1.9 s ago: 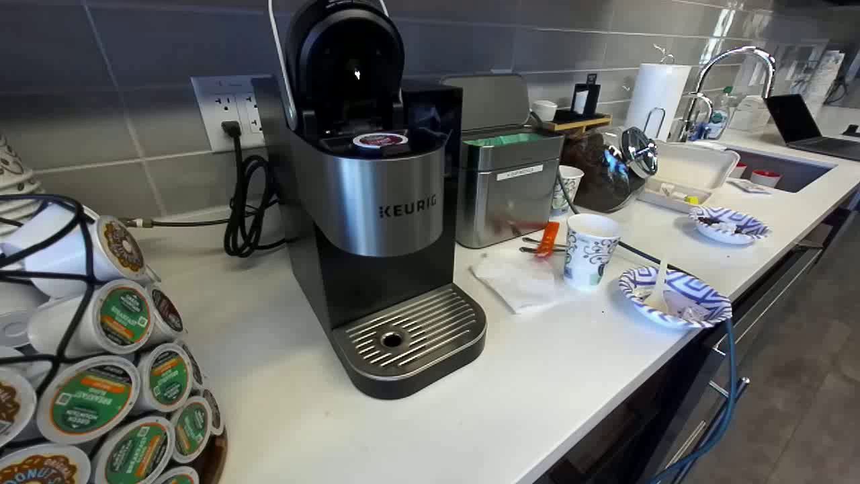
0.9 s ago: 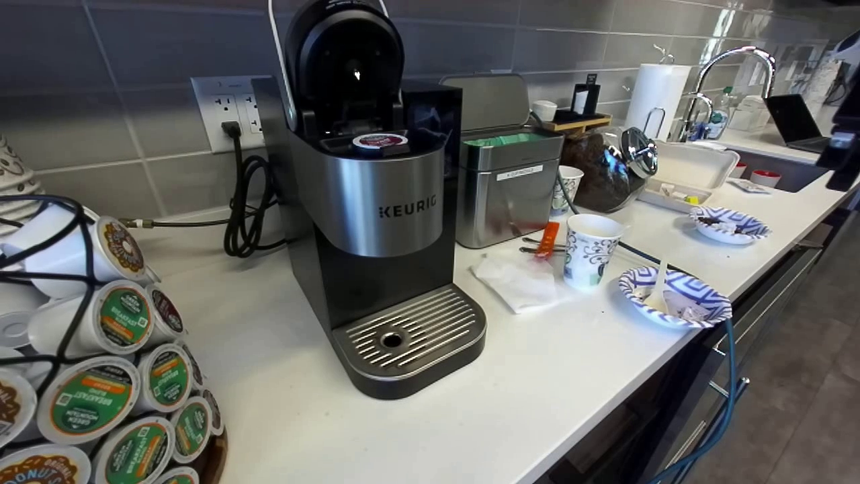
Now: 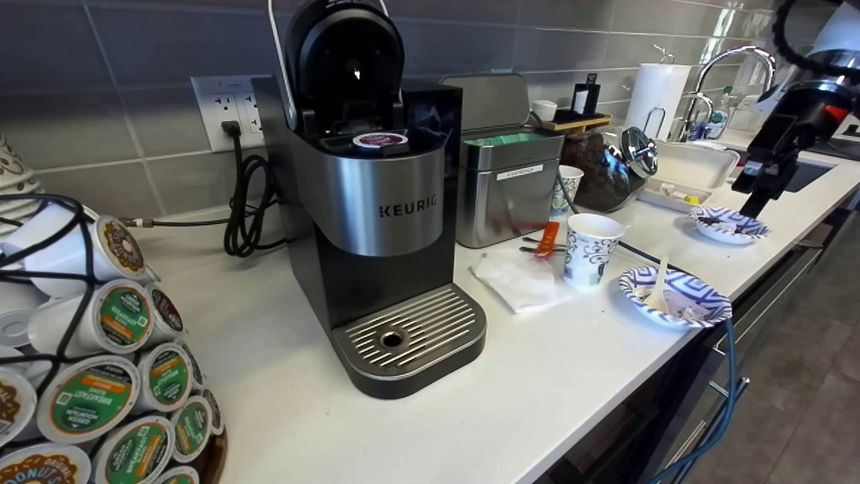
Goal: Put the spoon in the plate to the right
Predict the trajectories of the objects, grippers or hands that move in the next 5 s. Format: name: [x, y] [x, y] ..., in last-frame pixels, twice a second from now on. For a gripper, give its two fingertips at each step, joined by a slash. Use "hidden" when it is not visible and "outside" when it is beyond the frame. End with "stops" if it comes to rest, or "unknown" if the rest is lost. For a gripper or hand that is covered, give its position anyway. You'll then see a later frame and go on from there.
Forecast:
gripper: [747, 217]/[741, 196] [723, 253]/[726, 225] [684, 264]/[681, 239] [679, 263]/[677, 237] [673, 262]/[669, 237] [664, 268]/[661, 249] [657, 264]/[656, 258] [658, 264]/[655, 254] [658, 264]/[652, 242] [649, 267]/[645, 245] [641, 266]/[638, 252]

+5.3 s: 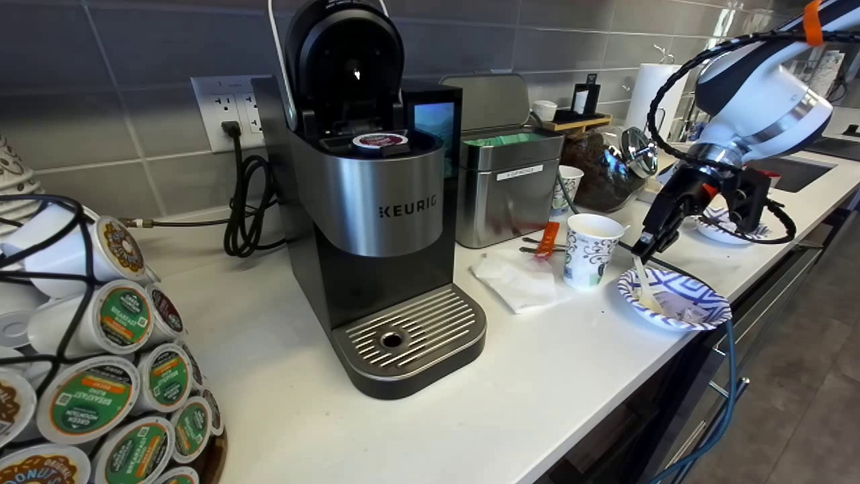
white plastic spoon: [645, 286] [644, 286] [644, 286] [644, 286] [643, 286] [649, 268] [656, 227] [715, 201] [757, 180] [749, 179] [748, 194]
gripper: [639, 264]/[637, 256] [640, 262]/[638, 255] [640, 264]/[638, 252] [636, 265]/[634, 255] [632, 266]/[631, 263] [631, 240]/[630, 238] [645, 198]/[645, 197] [727, 164]/[726, 162] [768, 160]/[768, 158] [774, 149]/[773, 148] [766, 181]/[765, 180]

